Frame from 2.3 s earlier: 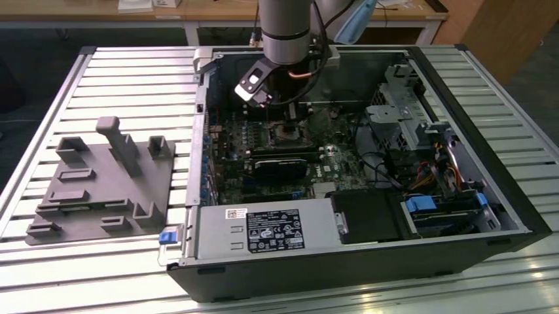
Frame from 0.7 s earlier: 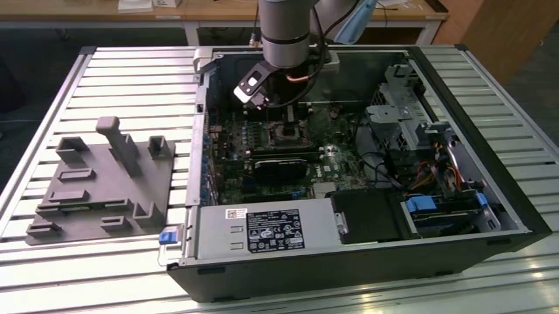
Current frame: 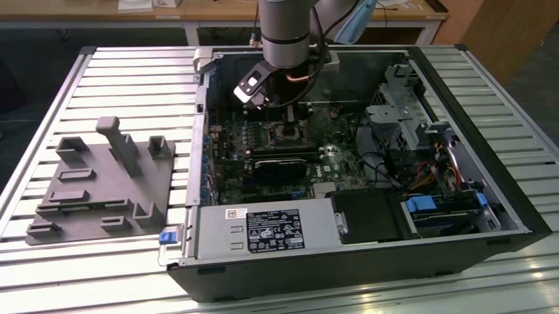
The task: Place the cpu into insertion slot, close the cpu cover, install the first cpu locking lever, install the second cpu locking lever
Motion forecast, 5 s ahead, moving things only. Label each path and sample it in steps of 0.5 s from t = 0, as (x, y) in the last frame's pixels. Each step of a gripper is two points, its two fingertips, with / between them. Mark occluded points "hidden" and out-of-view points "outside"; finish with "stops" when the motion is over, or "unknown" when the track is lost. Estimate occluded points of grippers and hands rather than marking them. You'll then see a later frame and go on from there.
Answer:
gripper: (289, 137)/(289, 137) (289, 135)/(289, 134) (290, 130)/(290, 130) (291, 125)/(291, 124) (291, 121)/(291, 121) stops

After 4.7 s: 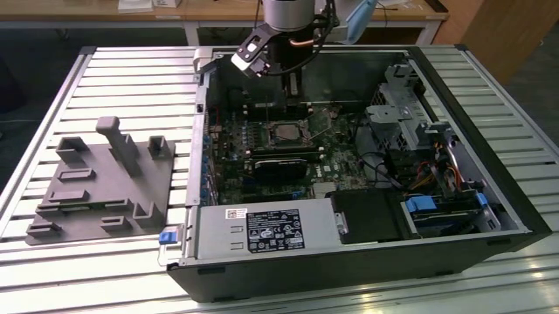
gripper: (292, 117)/(292, 117) (294, 117)/(294, 117) (298, 117)/(298, 117) (305, 116)/(305, 116) (313, 116)/(313, 116) (322, 115)/(322, 115) (329, 115)/(329, 115) (334, 116)/(334, 115) (336, 117)/(336, 117) stops

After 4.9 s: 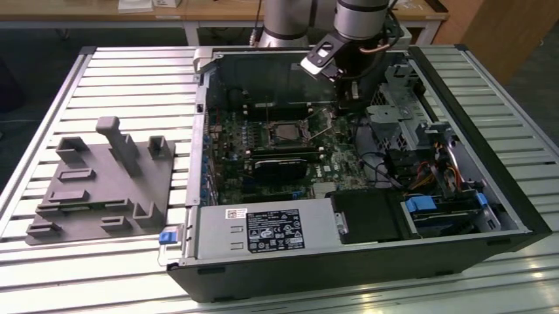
gripper: (339, 119)/(339, 119) (339, 121)/(338, 121) (337, 122)/(337, 122) (335, 119)/(335, 119) (334, 119)/(334, 119) (332, 119)/(332, 119) (330, 120)/(329, 119) (327, 120)/(327, 120) (324, 120)/(324, 120) (320, 120)/(320, 120) (315, 121)/(315, 120)

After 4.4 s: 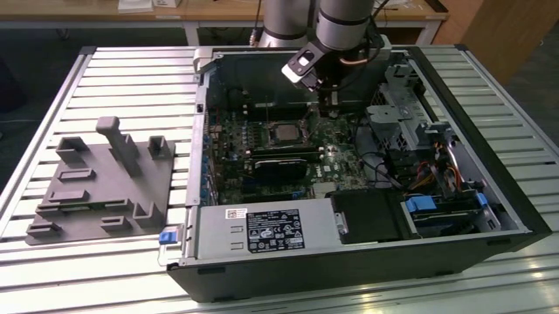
metal cpu locking lever: (314, 127) (312, 128) (310, 128) (307, 128) (305, 128) (303, 129) (302, 130) (300, 131) stops
gripper: (321, 120)/(321, 120) (316, 120)/(316, 120) (310, 121)/(310, 121) (305, 121)/(305, 121) (300, 121)/(300, 121) (295, 122)/(295, 122) (294, 125)/(294, 124) (292, 127)/(292, 127) stops

